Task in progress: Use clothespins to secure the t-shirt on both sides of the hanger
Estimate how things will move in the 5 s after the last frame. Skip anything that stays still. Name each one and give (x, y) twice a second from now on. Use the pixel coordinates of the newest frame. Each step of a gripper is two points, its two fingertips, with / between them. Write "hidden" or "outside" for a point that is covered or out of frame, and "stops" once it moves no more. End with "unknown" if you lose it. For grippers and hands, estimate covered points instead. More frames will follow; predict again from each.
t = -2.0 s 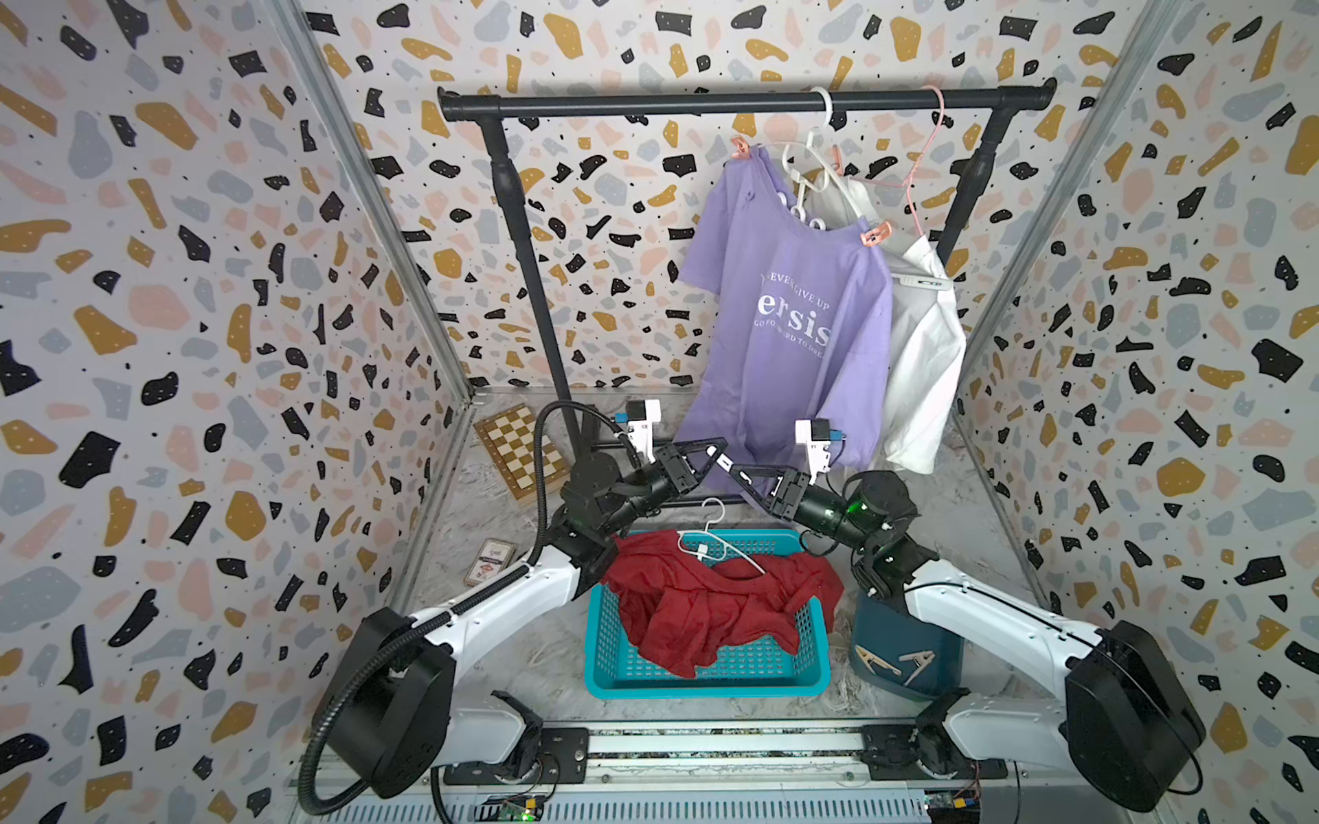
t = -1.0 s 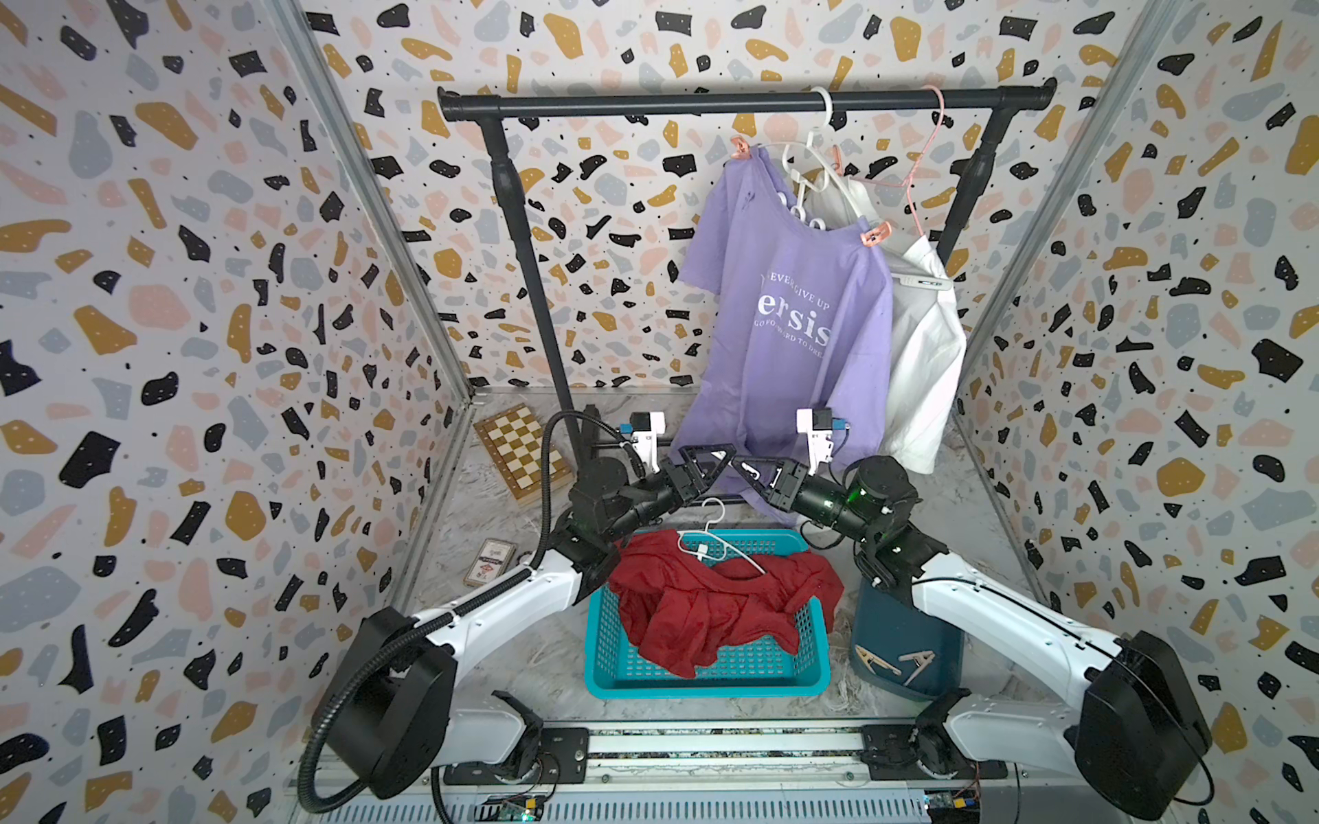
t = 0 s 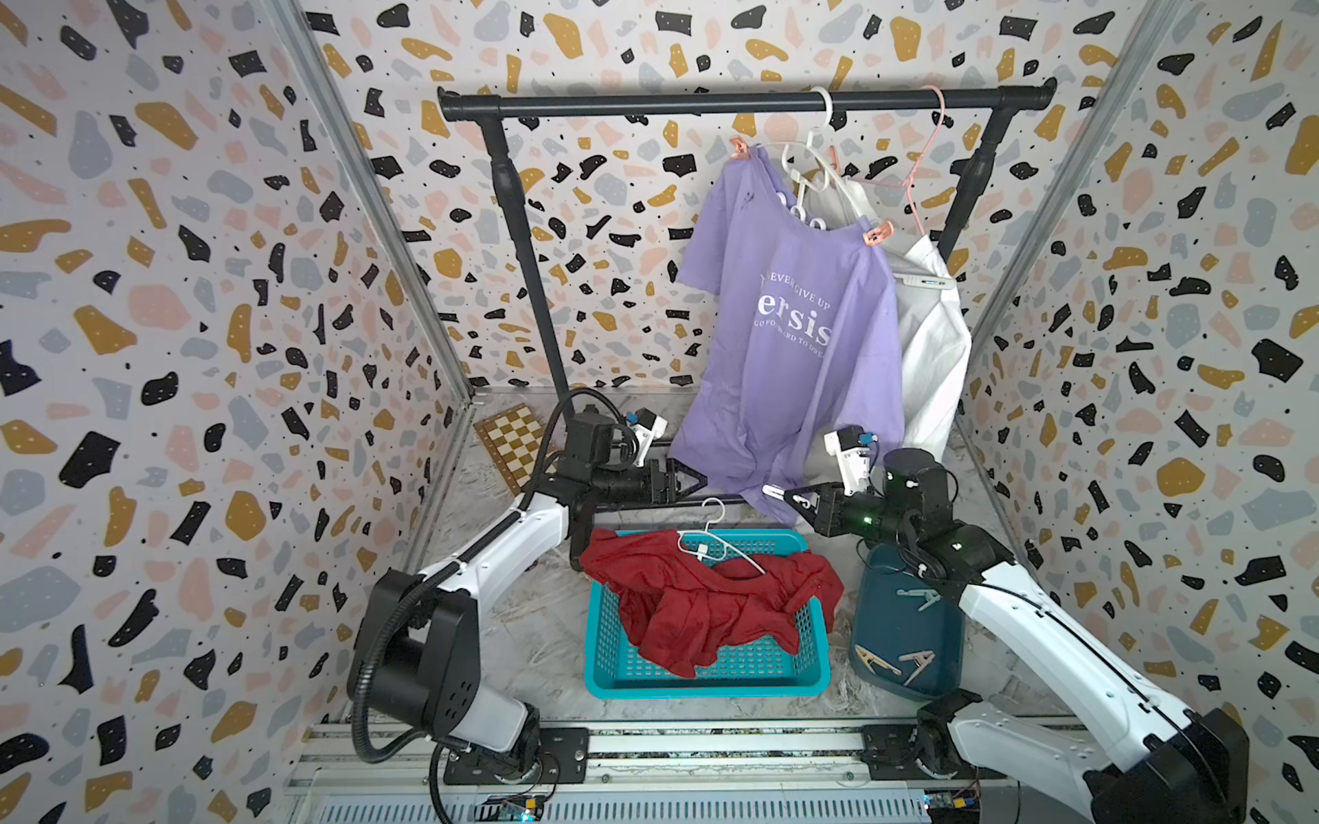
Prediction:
white clothespin: (781, 494) (786, 505) (791, 515) (795, 525) (805, 531) (810, 538) (816, 536) (816, 529) (813, 529) (804, 540) (799, 544)
white hanger: (711, 546) (711, 546) (711, 546) (711, 546) (713, 538) (712, 531) (707, 525) (701, 517) (696, 507) stops
red t-shirt: (713, 597) (713, 597) (713, 597) (713, 597) (710, 595) (705, 593) (702, 590) (698, 586) stops
robot's left gripper: (682, 485)/(706, 482) (693, 506)/(715, 504) (719, 521)/(733, 520) (728, 516)/(731, 516) (732, 502)/(733, 502) (732, 497)/(733, 497) (726, 489)/(726, 489) (718, 476)/(719, 477) stops
robot's right gripper: (785, 495)/(791, 494) (792, 518)/(797, 517) (795, 525)/(801, 524) (800, 526)/(805, 525) (808, 533)/(814, 532) (812, 540)/(818, 539) (821, 541)/(826, 539) (824, 527)/(829, 521) (817, 540)/(821, 533) (811, 548)/(816, 540) (808, 550)/(812, 542)

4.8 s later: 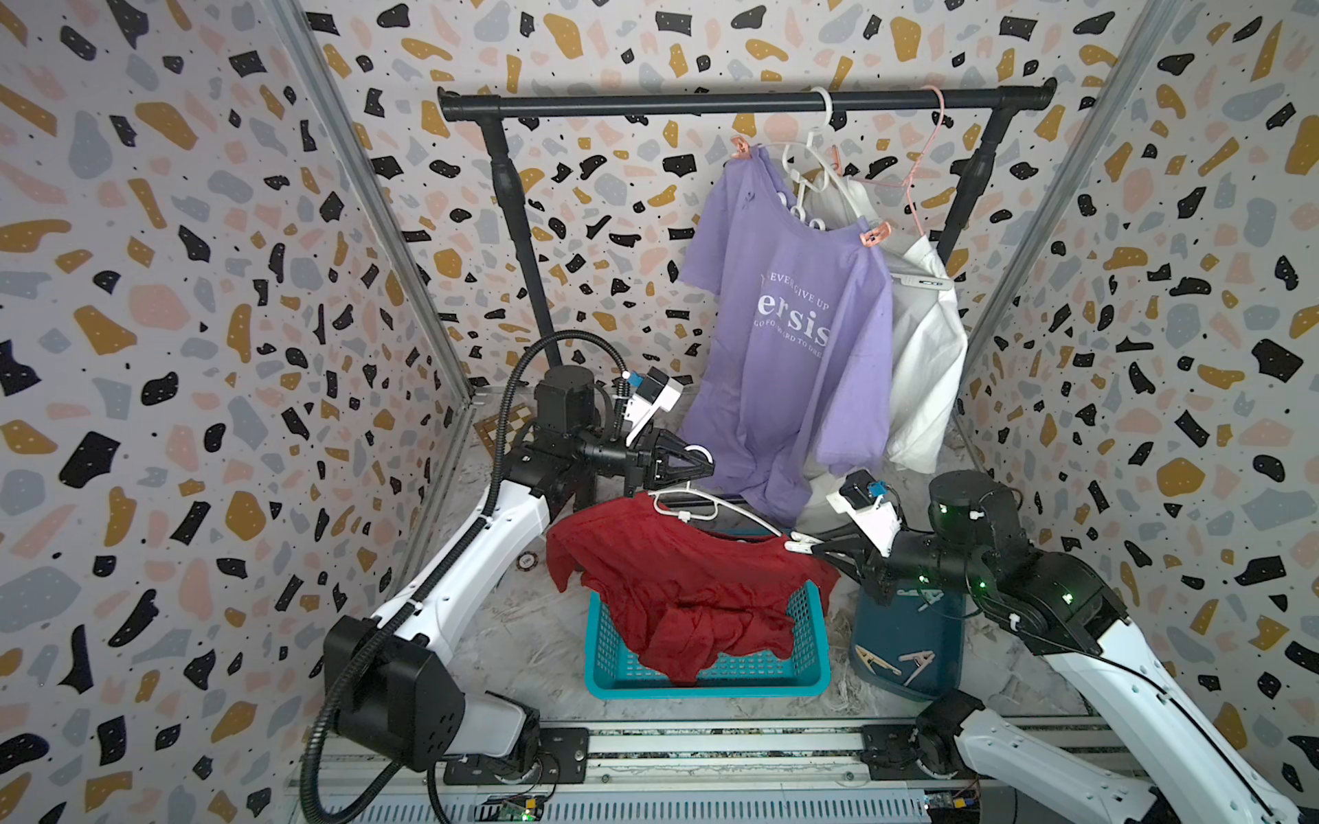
white clothespin: (804, 544) (789, 544) (771, 538) (773, 521) (777, 503) (768, 504) (762, 519) (750, 530) (745, 537) (749, 543) (750, 546)
white hanger: (695, 505) (695, 511) (695, 515) (696, 504) (699, 492) (696, 498) (693, 513) (685, 526) (681, 533) stops
robot's left gripper: (712, 468)/(712, 469) (720, 476)/(719, 477) (724, 481)/(724, 482) (726, 480)/(726, 481) (725, 456)/(725, 457) (717, 466)/(718, 466) (714, 478)/(715, 479) (701, 489)/(706, 489) (683, 490)/(710, 494) stops
robot's right gripper: (812, 550)/(816, 542) (795, 547)/(799, 540) (777, 541)/(780, 532) (763, 554)/(785, 510) (796, 538)/(836, 496) (844, 540)/(898, 538) (879, 557)/(925, 584) (891, 573)/(924, 607) (897, 575)/(920, 603) stops

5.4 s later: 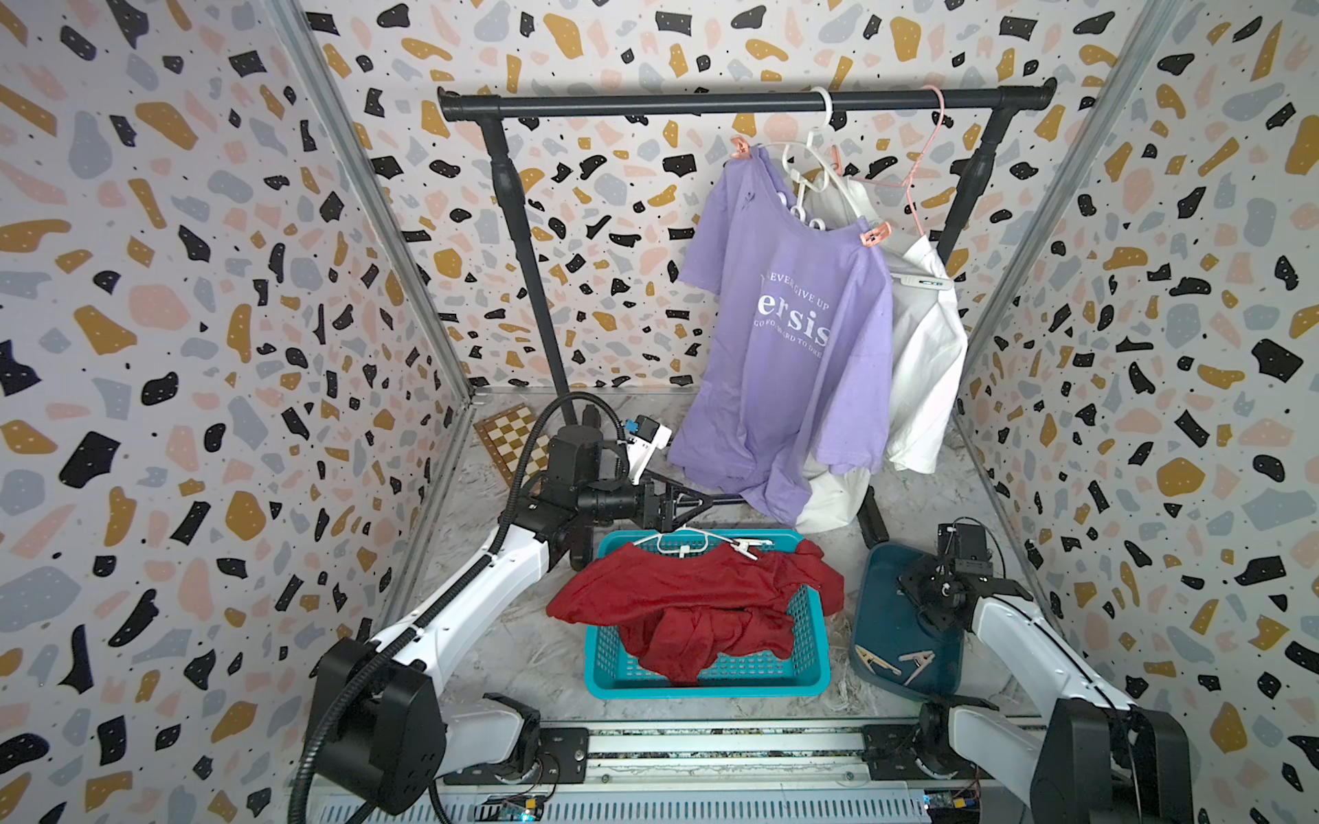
mint green clothespin: hidden hidden hidden hidden hidden (909, 581) (915, 577) (903, 559) (853, 546) (799, 538) (760, 526)
robot's left gripper: (684, 488)/(710, 503) (684, 488)/(711, 503) (684, 489)/(711, 503) (684, 489)/(711, 503) (685, 489)/(711, 503) (685, 489)/(711, 504) (685, 489)/(711, 504) (679, 486)/(709, 497) (667, 479)/(703, 488) (685, 478)/(713, 482) (695, 468)/(717, 472)
robot's right gripper: (905, 582)/(919, 599) (903, 583)/(915, 597) (902, 588)/(903, 590) (895, 592)/(896, 593) (879, 606)/(890, 614) (880, 603)/(889, 610) (884, 602)/(886, 603) (891, 570)/(894, 571) (844, 543)/(846, 543) (796, 548)/(797, 548) (759, 542)/(759, 541)

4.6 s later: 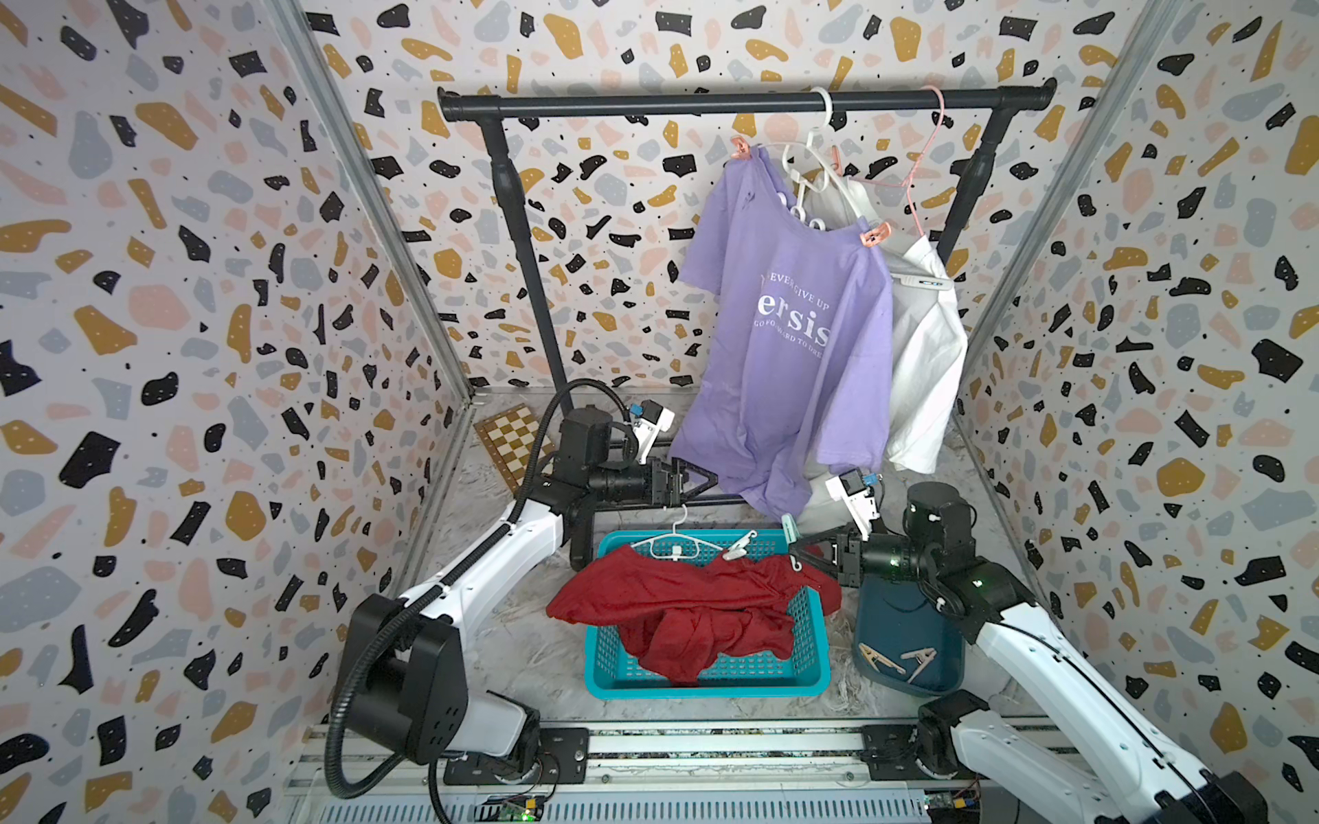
mint green clothespin: (791, 536) (752, 523) (728, 503) (714, 494) (709, 486) (707, 484) (708, 483) (709, 482) (711, 459) (711, 443) (715, 443)
robot's left gripper: (689, 476)/(715, 480) (696, 468)/(717, 472) (700, 462)/(715, 467) (705, 458)/(715, 462) (708, 458)/(715, 461) (710, 459)/(714, 461) (710, 459)/(714, 460) (709, 457)/(712, 457) (708, 434)/(711, 433) (706, 422)/(708, 419) (710, 420)/(713, 417)
robot's right gripper: (789, 549)/(790, 548) (754, 534)/(754, 534) (729, 513)/(729, 513) (712, 497)/(713, 498) (707, 483)/(707, 484) (705, 484)/(705, 485) (706, 482)/(706, 483) (709, 463)/(715, 474) (722, 446)/(736, 456) (723, 440)/(735, 450) (716, 437)/(725, 446)

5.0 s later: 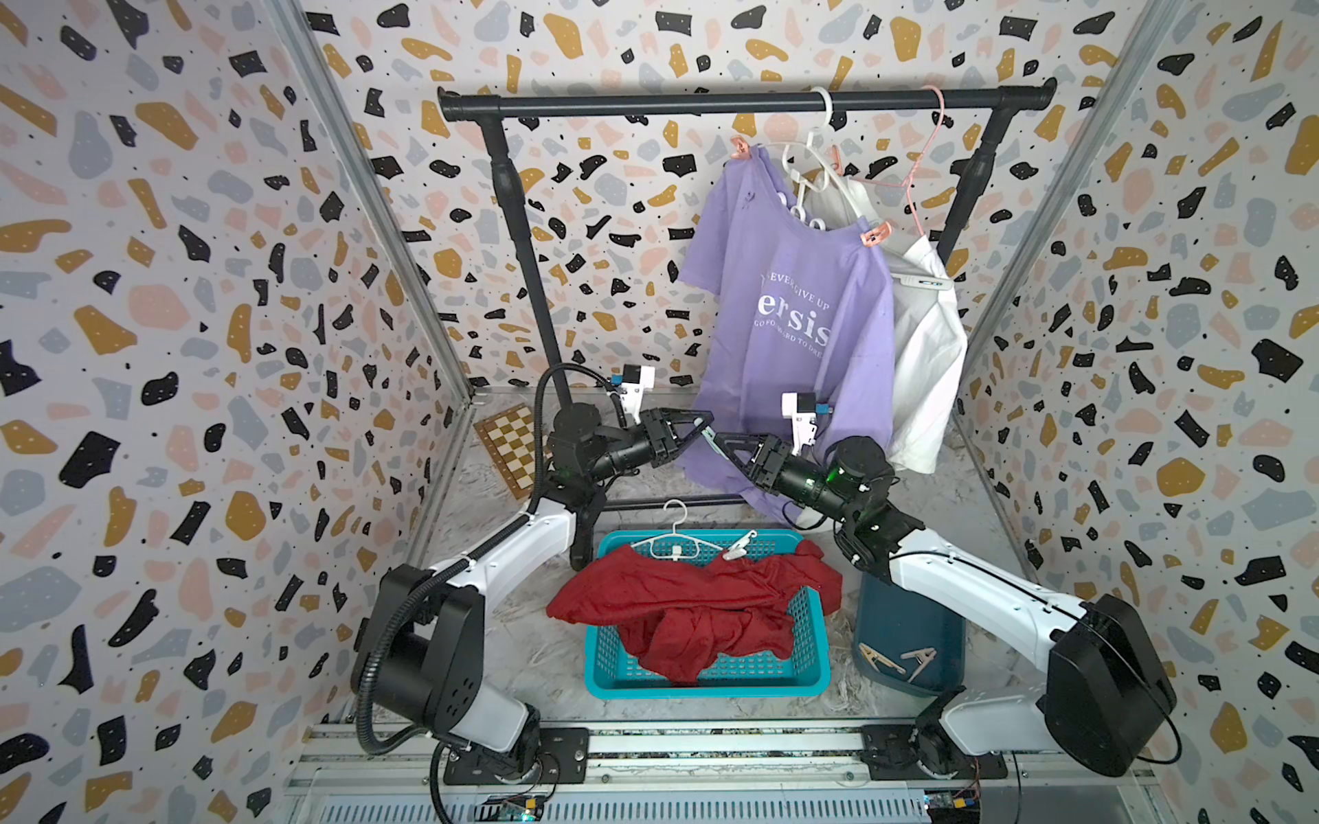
mint green clothespin: (715, 443) (716, 443) (717, 443) (717, 443) (717, 443) (719, 444) (733, 447) (760, 453) (773, 477) (775, 484) (780, 486)
robot's left gripper: (710, 420)/(713, 417) (714, 423)/(716, 419) (715, 420)/(717, 416) (717, 421)/(719, 417) (717, 420)/(719, 417) (717, 422)/(719, 415) (704, 445)/(718, 431) (670, 468)/(694, 463) (666, 503)/(691, 501) (676, 516)/(695, 513) (689, 516)/(695, 515)
robot's right gripper: (716, 437)/(725, 446) (716, 434)/(723, 442) (714, 437)/(720, 444) (715, 436)/(719, 441) (714, 436)/(719, 443) (715, 441)/(719, 445) (733, 445)/(736, 447) (766, 458)/(770, 459) (777, 486)/(782, 486) stops

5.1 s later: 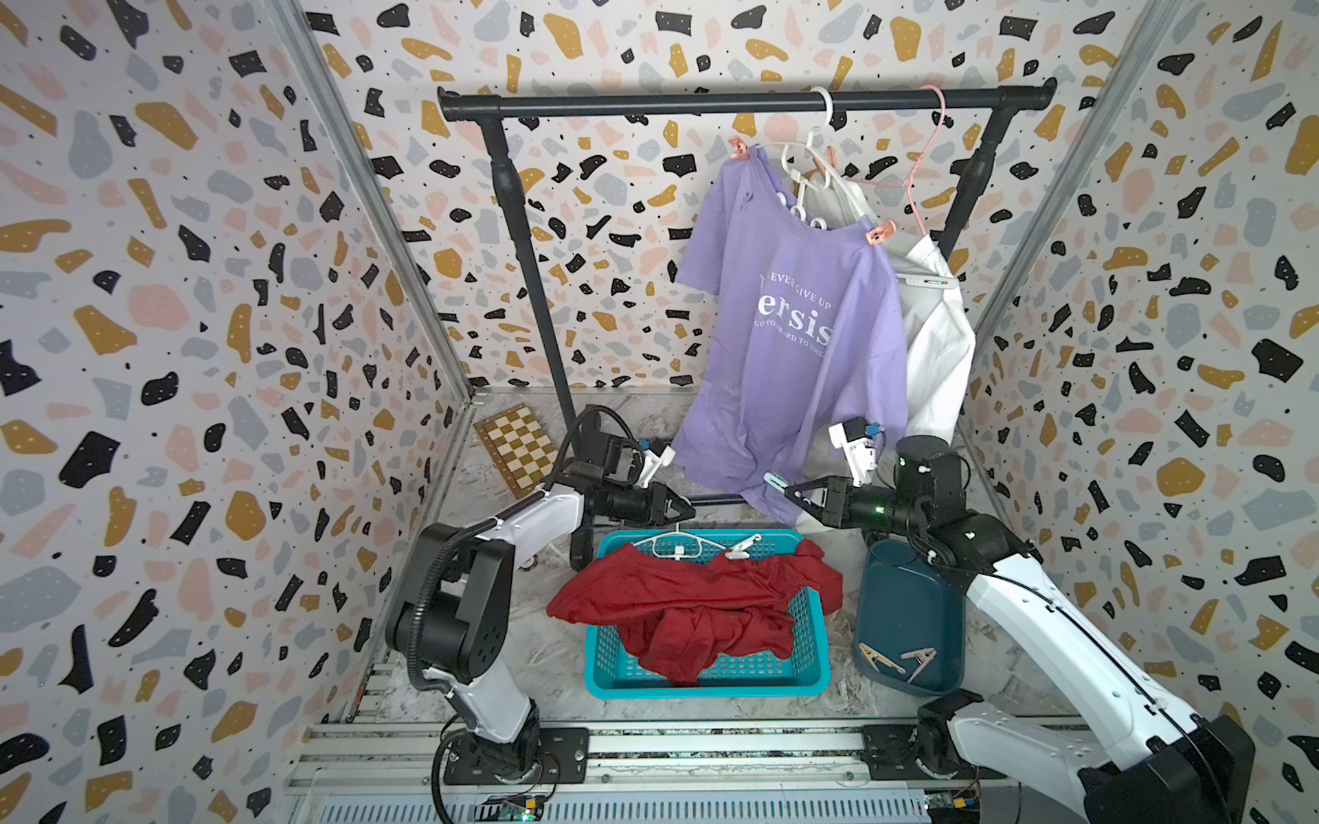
white clothespin: (744, 546) (750, 531) (750, 490) (755, 481) (759, 473) (763, 466) (765, 468) (766, 468) (765, 467) (760, 479) (769, 509)
mint green clothespin: (781, 486) (763, 501) (732, 531) (711, 538) (690, 545) (673, 550) (670, 552) (670, 553) (648, 540) (616, 518) (604, 517)
white hanger: (678, 542) (688, 527) (690, 503) (696, 504) (701, 506) (705, 507) (705, 509) (705, 508) (699, 492) (688, 481) (688, 494)
robot's left gripper: (690, 516)/(695, 515) (700, 496)/(701, 496) (697, 466)/(698, 466) (702, 448)/(703, 448) (709, 449)/(710, 450) (713, 453)/(714, 453) (717, 456)/(718, 456) (717, 457)/(719, 457) (703, 450)/(704, 451) (701, 439)/(702, 440) (708, 460)/(708, 461)
robot's right gripper: (786, 492)/(790, 492) (769, 507)/(773, 505) (741, 539)/(745, 536) (716, 560)/(720, 560) (692, 553)/(696, 555) (679, 557)/(684, 558) (675, 555)/(680, 556) (667, 544)/(692, 550) (744, 511)/(775, 501) (782, 516)/(814, 492) (778, 533)/(795, 500)

